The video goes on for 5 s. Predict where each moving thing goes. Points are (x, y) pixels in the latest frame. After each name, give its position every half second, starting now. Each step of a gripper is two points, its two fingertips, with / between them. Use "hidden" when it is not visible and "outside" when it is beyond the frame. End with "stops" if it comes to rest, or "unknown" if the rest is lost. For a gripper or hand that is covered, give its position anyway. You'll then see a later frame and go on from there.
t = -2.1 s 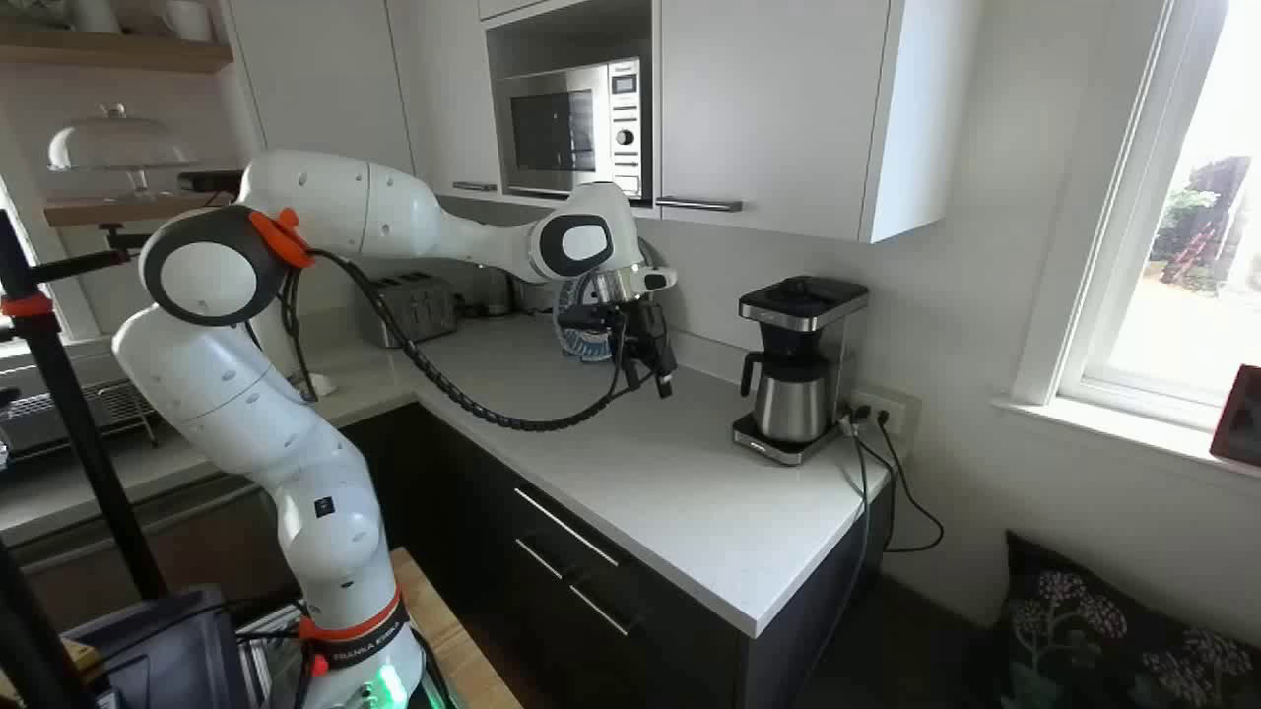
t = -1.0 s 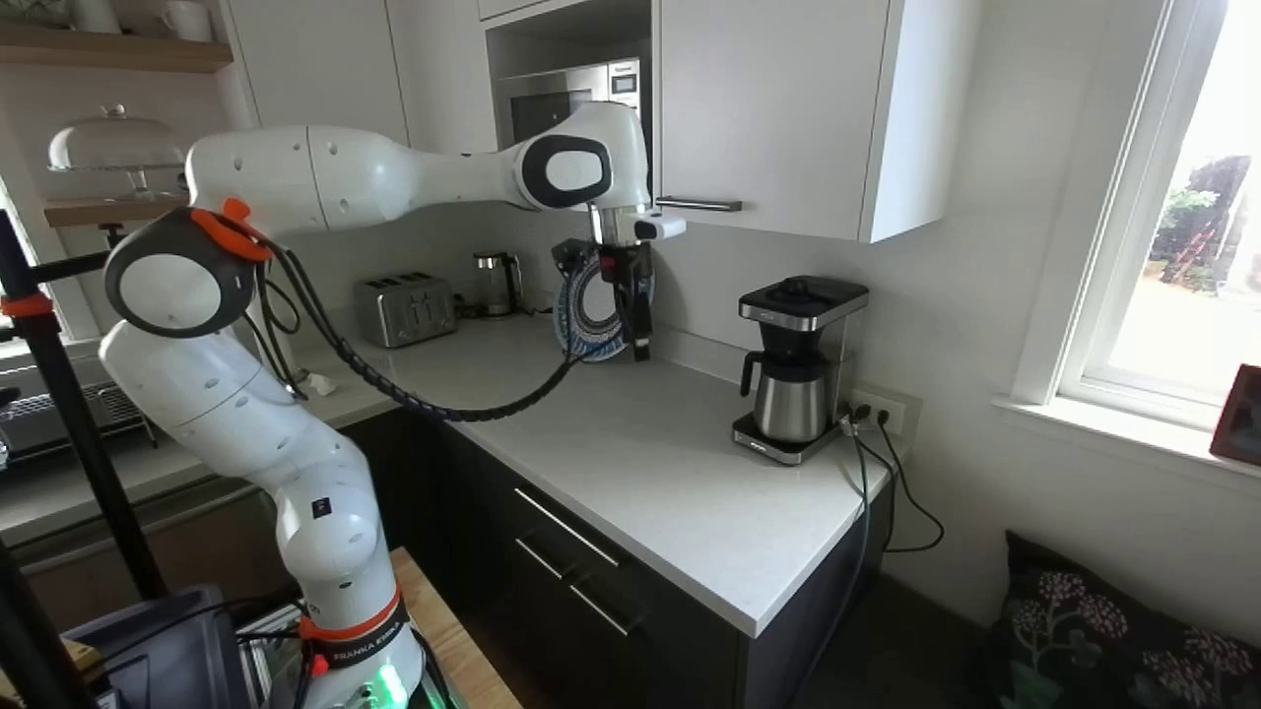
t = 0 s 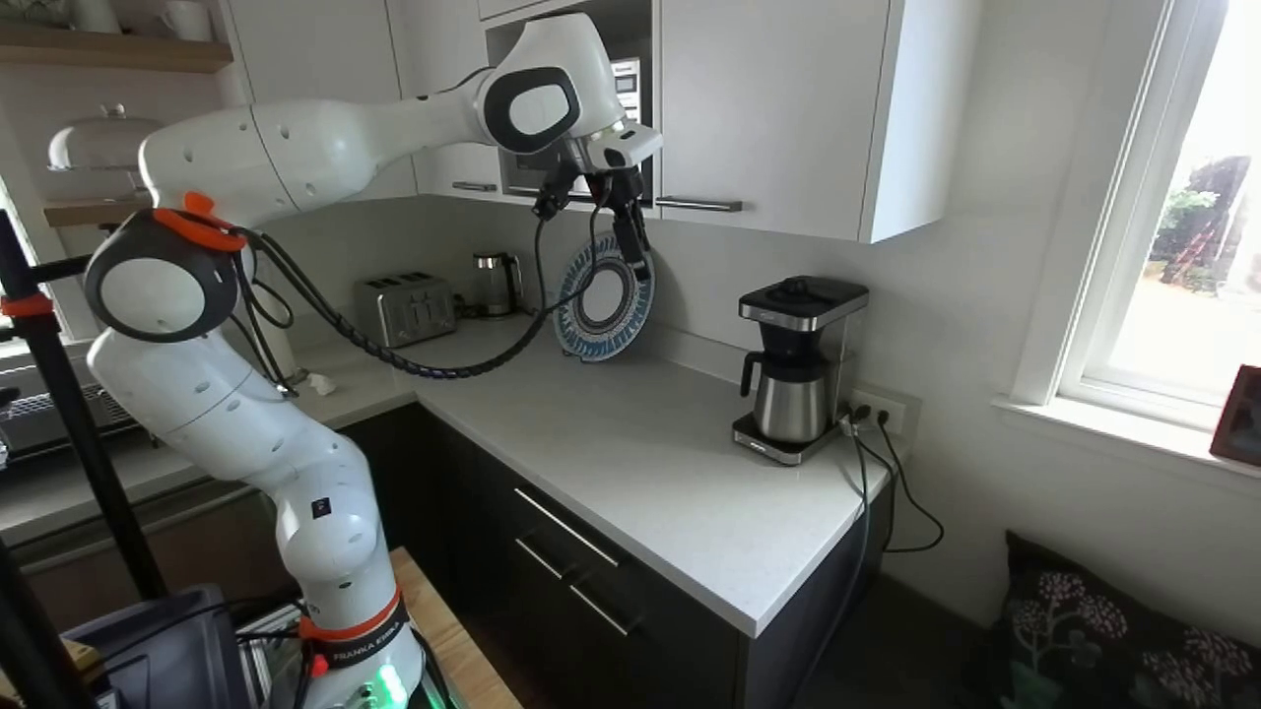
white cabinet door: (768, 112) (768, 112) (768, 112) (768, 112) (768, 112) (768, 112) (765, 113) (755, 115) (748, 116) (742, 119) (737, 121)
gripper: (646, 280)/(646, 254) (632, 264)/(638, 230) (642, 241)/(652, 201) (656, 235)/(666, 194) (663, 238)/(672, 199) (669, 242)/(677, 204) (667, 243)/(671, 206) (662, 249)/(660, 213) (666, 255)/(656, 219) (667, 268)/(652, 232) (682, 280)/(662, 243)

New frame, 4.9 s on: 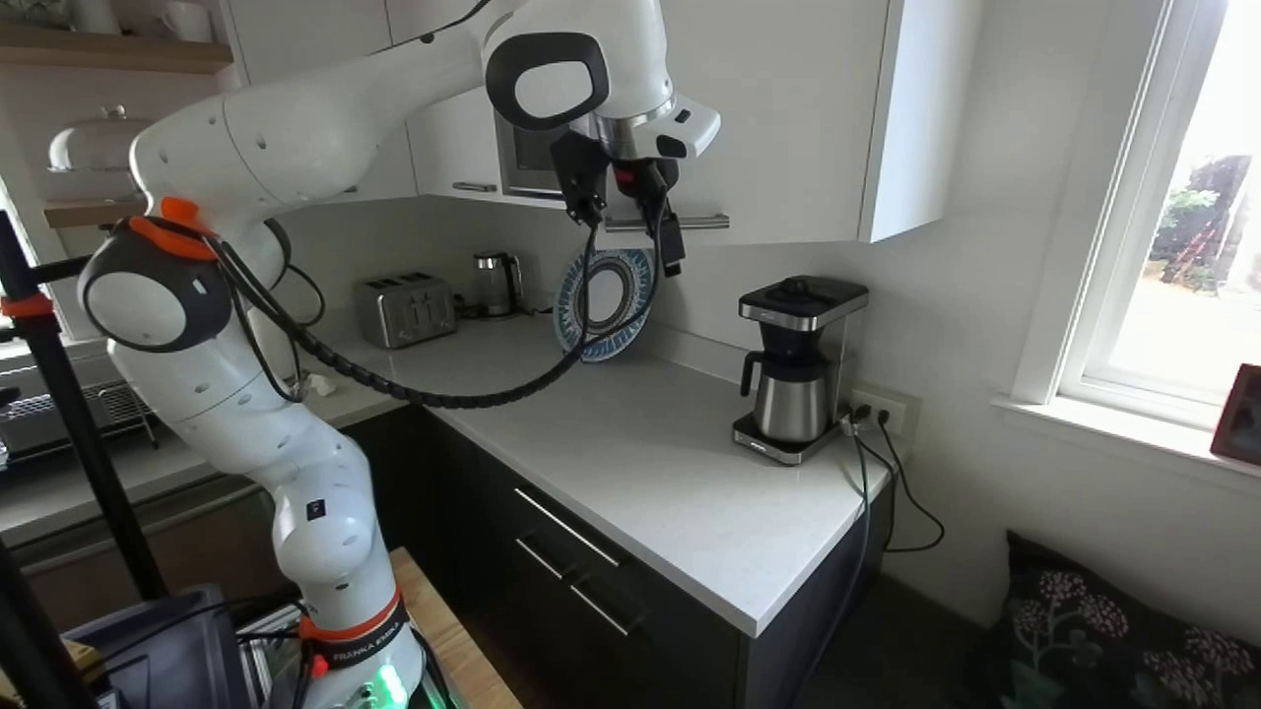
gripper: (675, 278)/(657, 241) (695, 285)/(671, 246) (694, 290)/(675, 247) (689, 298)/(679, 246) (695, 281)/(685, 229) (690, 254)/(677, 204) (665, 209)/(645, 170) (634, 151)/(612, 128) (597, 106)/(572, 99) (612, 71)/(583, 78) (631, 77)/(604, 97)

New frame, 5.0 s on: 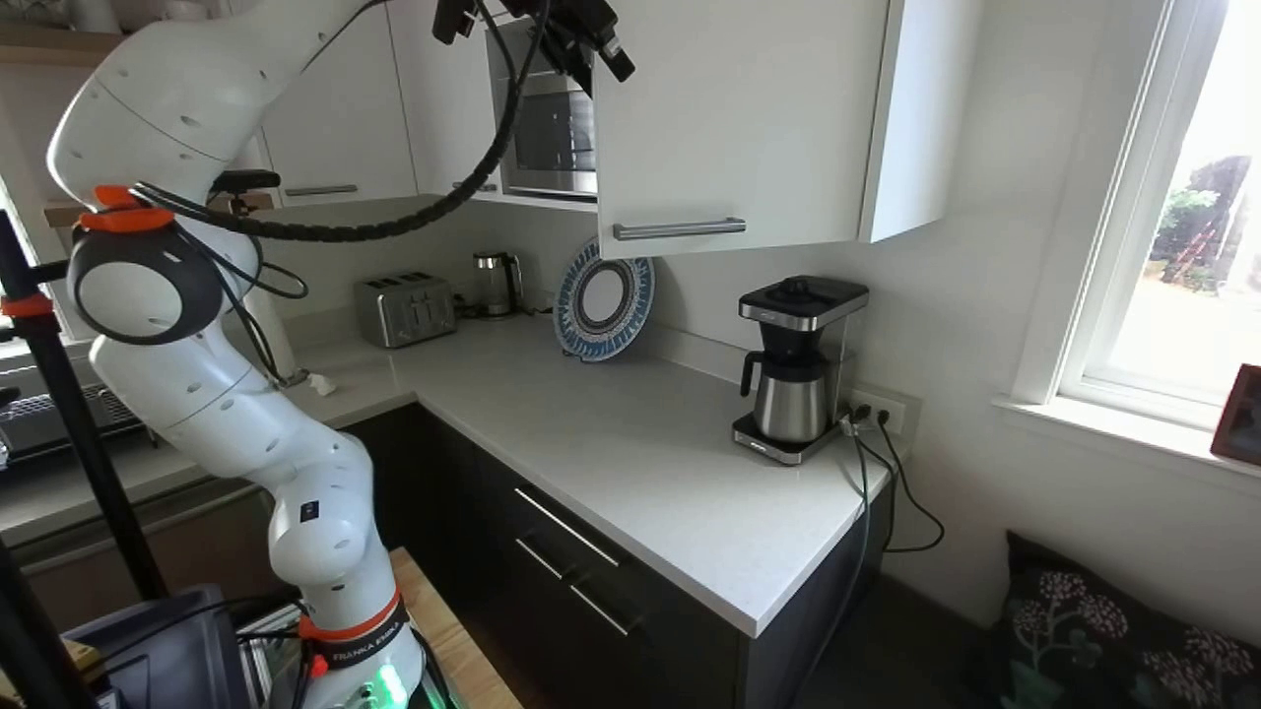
white cabinet door: (737, 122) (744, 124) (771, 128) (806, 130) (800, 130) (795, 130) (793, 130) (796, 130) stops
gripper: (631, 77)/(604, 97) (651, 29)/(631, 76) (638, 41)/(633, 75) (634, 91)/(634, 84) (708, 106)/(692, 77) (727, 129)/(708, 92) (727, 126)/(708, 89) (733, 117)/(708, 84) (753, 117)/(725, 88) (762, 117)/(736, 91) (760, 105)/(750, 94)

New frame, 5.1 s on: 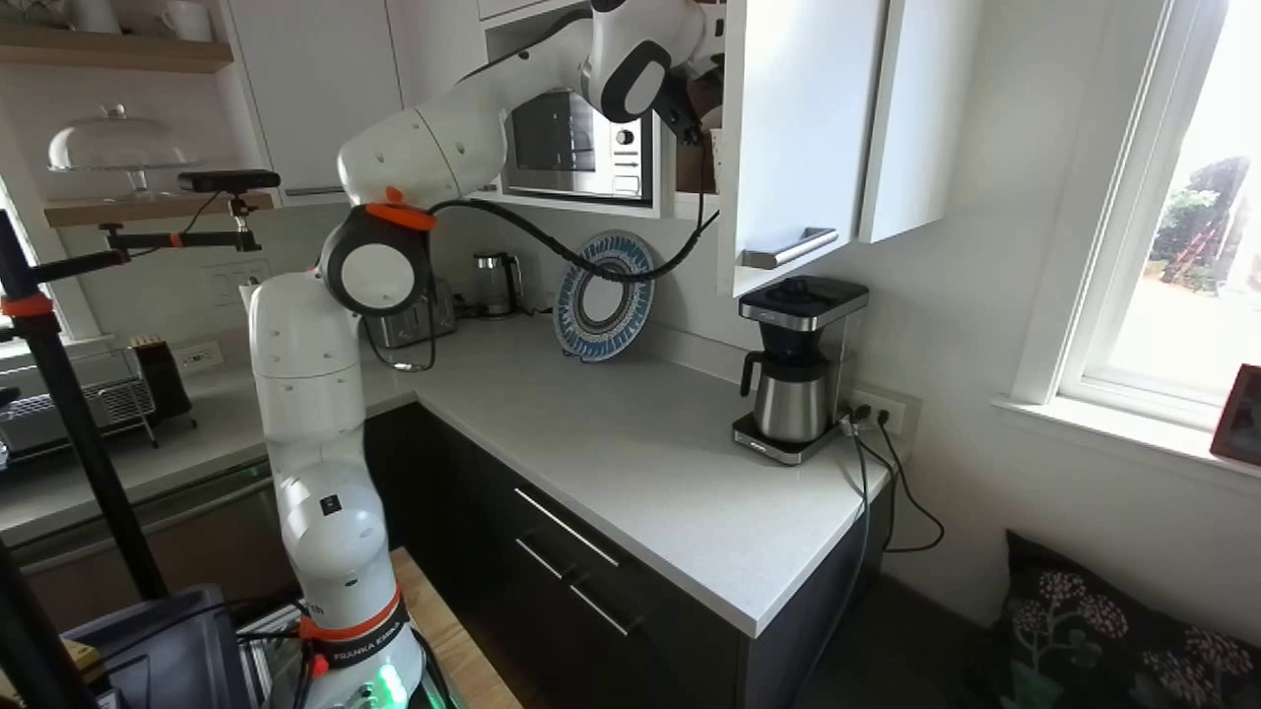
white plate: (749, 120) (752, 112) (749, 102) (737, 91) (717, 78) (690, 71) (642, 95) (596, 135) (589, 160) (588, 182) (578, 246)
gripper: (760, 102)/(752, 95) (759, 88)/(758, 87) (758, 72)/(758, 72) (762, 49)/(762, 49) (739, 44)/(739, 43) (705, 51)/(705, 50) (659, 75)/(659, 75) (617, 124)/(617, 123) (613, 149)/(612, 148) (621, 171)/(620, 170) (608, 247)/(608, 246)

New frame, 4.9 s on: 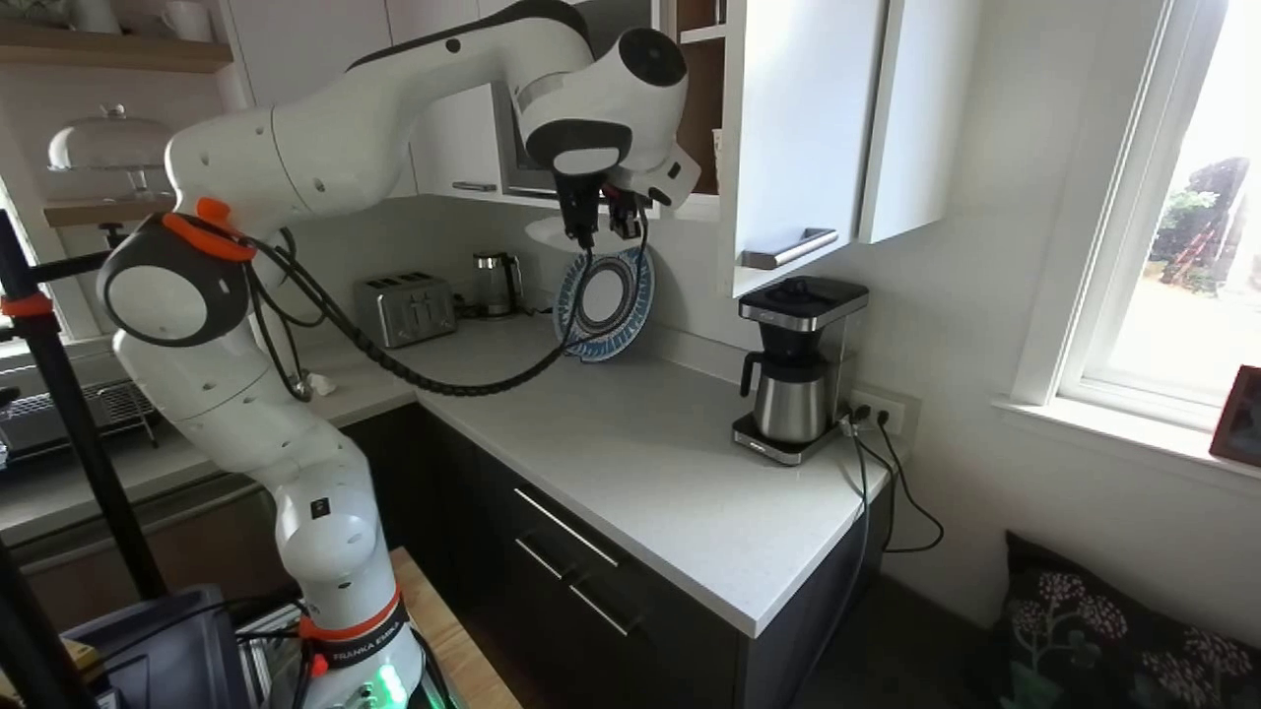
white plate: (585, 230) (559, 289) (556, 345) (582, 387) (591, 408) (603, 425) (614, 452) (618, 476) stops
gripper: (616, 231)/(616, 230) (585, 292)/(585, 292) (588, 356)/(587, 355) (611, 400)/(610, 399) (619, 418)/(619, 417) (633, 433)/(633, 432) (645, 458)/(645, 457) (659, 483)/(654, 462) (686, 483)/(674, 437) (691, 440)/(681, 395) (697, 426)/(678, 384)

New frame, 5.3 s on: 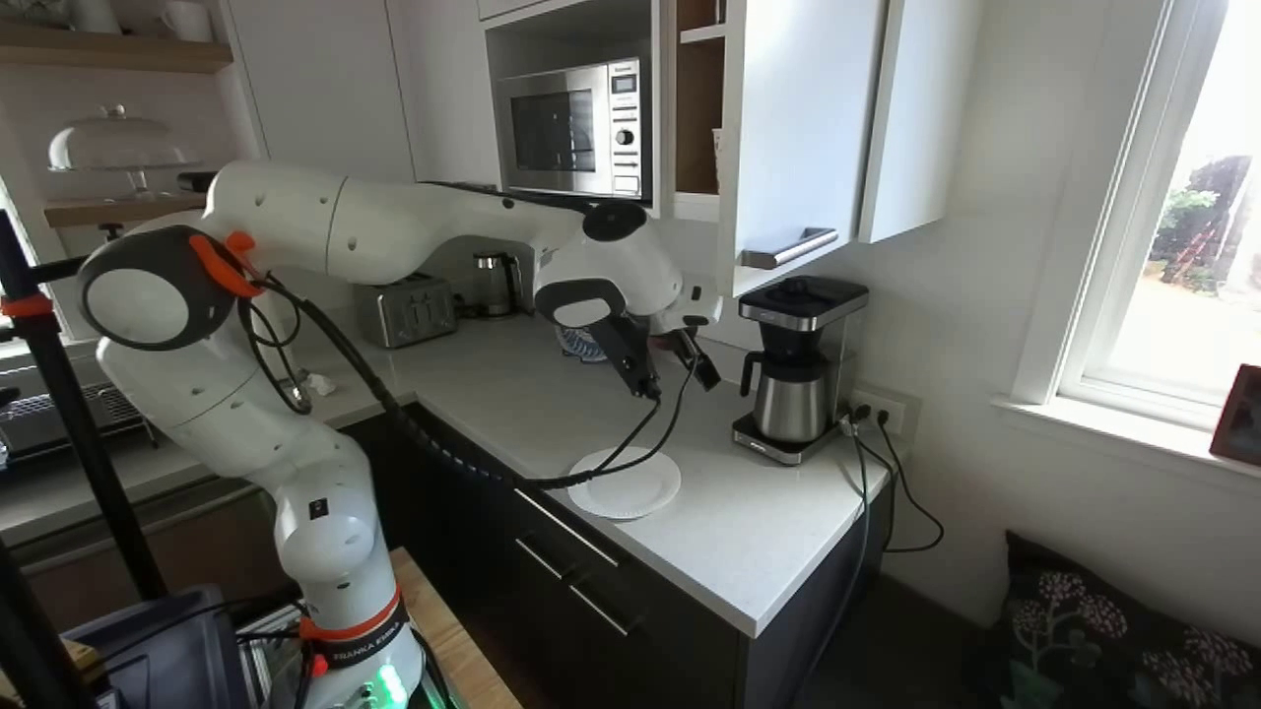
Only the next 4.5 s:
gripper: (710, 388)/(681, 355) (706, 332)/(670, 311) (689, 304)/(655, 281) (714, 243)/(677, 227) (715, 156)/(675, 142) (725, 142)/(690, 119) (719, 145)/(688, 114) (724, 150)/(698, 113) (738, 151)/(717, 111) (743, 156)/(722, 118)

